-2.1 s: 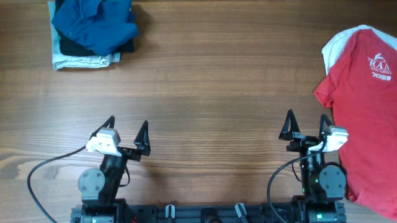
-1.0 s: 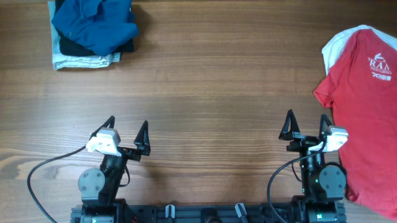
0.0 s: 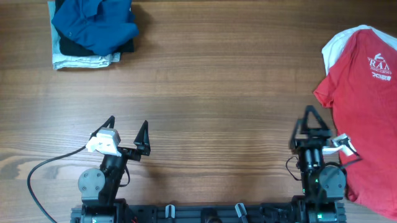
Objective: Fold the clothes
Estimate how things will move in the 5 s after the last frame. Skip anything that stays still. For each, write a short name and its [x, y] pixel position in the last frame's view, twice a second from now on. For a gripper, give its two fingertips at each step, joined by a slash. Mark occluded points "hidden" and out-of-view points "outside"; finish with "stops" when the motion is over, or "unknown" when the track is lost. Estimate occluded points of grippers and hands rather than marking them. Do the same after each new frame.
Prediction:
robot's right gripper: [309, 107]/[297, 119] [291, 109]/[296, 121] [280, 106]/[301, 113] [321, 60]/[355, 72] [316, 75]/[340, 78] [313, 79]/[328, 81] [309, 81]/[325, 83] [319, 85]/[321, 85] [332, 54]/[333, 54] [304, 87]/[322, 95] [319, 88]/[320, 88]

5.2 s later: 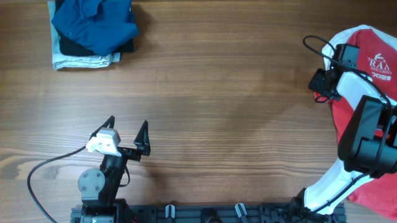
red t-shirt: [367, 118] [357, 119] [327, 126] [277, 123] [215, 127] stops
robot's right gripper: [320, 87]/[320, 87] [322, 44]/[322, 44] [247, 53]/[247, 53] [227, 41]/[227, 41] [191, 66]/[191, 66] [211, 32]/[242, 33] [304, 83]/[304, 83] [322, 108]/[322, 108] [324, 127]/[324, 127] [322, 131]/[322, 131] [334, 130]/[335, 131]

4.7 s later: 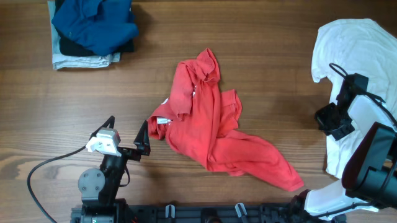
white t-shirt: [360, 95] [363, 97] [369, 105] stops
robot's left gripper: [114, 117]/[144, 121] [114, 117]/[144, 121] [114, 117]/[144, 121] [114, 117]/[144, 121] [114, 117]/[144, 121] [109, 118]/[140, 120] [122, 110]/[151, 122] [153, 85]/[180, 94] [169, 89]/[198, 98] [162, 102]/[190, 106] [176, 111]/[177, 111]
robot's right gripper: [324, 130]/[324, 130] [351, 137]/[351, 137] [381, 155]/[381, 156] outside [273, 63]/[294, 77] [241, 86]/[266, 95] [243, 84]/[268, 93] [243, 84]/[269, 93] [249, 85]/[275, 94] [253, 87]/[279, 98] [253, 87]/[279, 98]

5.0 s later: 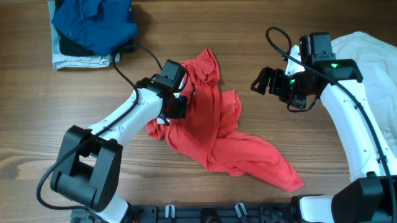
red t-shirt: [214, 128] [216, 132] [206, 135] [176, 128] [159, 127] [159, 127] [159, 128] [164, 126] [185, 119] [205, 112] [228, 115]
robot's left gripper: [176, 111]/[177, 111] [161, 80]/[161, 80] [117, 94]/[117, 94] [77, 71]/[77, 71] [84, 78]/[87, 77] [83, 80]/[88, 78] [82, 82]/[91, 77] [81, 82]/[92, 77] [83, 82]/[92, 77] [97, 84]/[116, 76] [164, 94]/[186, 94]
robot's right gripper: [253, 87]/[279, 98] [251, 90]/[277, 101] [232, 101]/[258, 108] [231, 106]/[257, 112] [221, 144]/[246, 149] [230, 159]/[254, 166] [233, 160]/[250, 165] [235, 161]/[249, 166] [242, 169]/[242, 169] [286, 86]/[286, 86] [332, 67]/[332, 67]

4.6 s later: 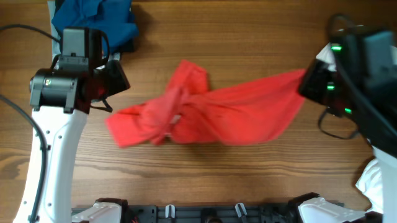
red t-shirt: [210, 111] [233, 116] [247, 118] [250, 118] [232, 94] [216, 107] [213, 102] [202, 121] [196, 125] [193, 122] [191, 121]
robot's left gripper: [103, 85]/[123, 77] [176, 95]/[199, 99] [218, 109]/[237, 123] [224, 107]/[224, 107] [175, 59]/[175, 59] [93, 77]/[93, 77] [55, 75]/[55, 75] [85, 46]/[101, 40] [62, 75]/[99, 56] [26, 112]/[50, 80] [29, 113]/[53, 81]
robot's right gripper: [312, 76]/[312, 76] [327, 64]/[327, 64] [320, 61]/[320, 61] [320, 61]/[320, 61] [319, 58]/[319, 58] [348, 56]/[348, 56] [372, 56]/[372, 57] [318, 15]/[323, 19] [269, 50]/[297, 58] [181, 152]/[202, 135] [177, 177]/[191, 165]

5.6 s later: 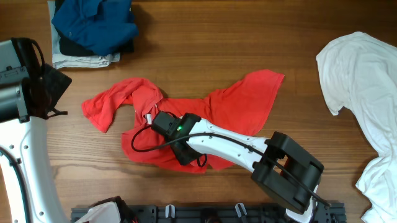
red t-shirt: [191, 121] [203, 115] [223, 112] [225, 113] [225, 113] [235, 117] [248, 125] [245, 126] [244, 126] [238, 121] [228, 112]
robot's left gripper: [30, 115]/[54, 83] [58, 110]/[85, 84] [138, 143]/[165, 134] [170, 167]/[199, 163] [178, 170]/[204, 164] [175, 139]/[175, 139] [173, 133]/[173, 133] [149, 120]/[149, 120] [147, 122]/[147, 122] [146, 124]/[146, 124] [145, 125]/[145, 125]
robot's right gripper: [191, 156]/[191, 155] [278, 57]/[278, 57] [303, 57]/[303, 57] [313, 61]/[313, 62] [312, 63]/[312, 63] [322, 57]/[322, 57] [301, 66]/[315, 73] [246, 133]/[262, 133] [239, 162]/[257, 167] [254, 161]/[255, 161] [301, 84]/[312, 94]

